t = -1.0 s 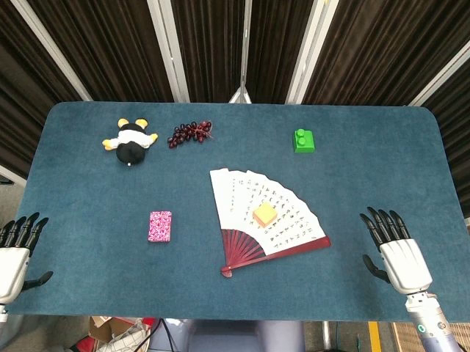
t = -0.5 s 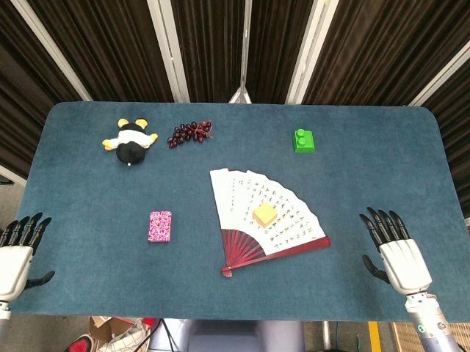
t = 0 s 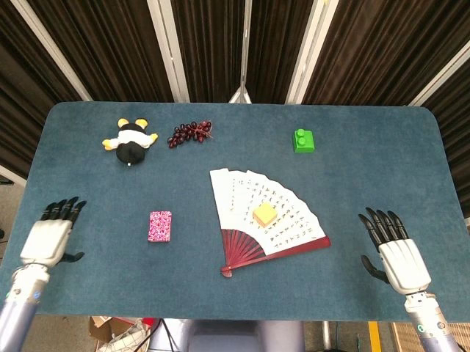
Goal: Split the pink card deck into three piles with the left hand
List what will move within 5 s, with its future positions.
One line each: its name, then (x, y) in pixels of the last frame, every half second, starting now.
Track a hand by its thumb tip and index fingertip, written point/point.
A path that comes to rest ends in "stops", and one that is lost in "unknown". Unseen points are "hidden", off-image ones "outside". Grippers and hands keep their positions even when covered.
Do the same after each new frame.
pink card pile: (160, 226) (160, 226) (160, 226) (161, 226) (161, 228) (160, 235) (163, 268) stops
left robot hand: (84, 254)/(86, 202) (129, 247)/(134, 201) (151, 245)/(157, 205) (156, 245)/(162, 208) (158, 246)/(163, 210) (156, 252)/(164, 216) (155, 286)/(171, 249) (149, 285)/(167, 238) (148, 265)/(160, 217) (152, 248)/(159, 207) (157, 245)/(162, 208)

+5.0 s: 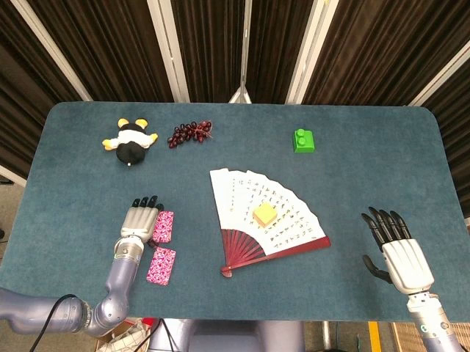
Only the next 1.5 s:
pink card pile: (162, 227) (164, 226) (161, 219) (126, 217)
left robot hand: (157, 245)/(162, 208) (160, 244)/(164, 208) (156, 238)/(162, 201) (123, 235)/(126, 199)

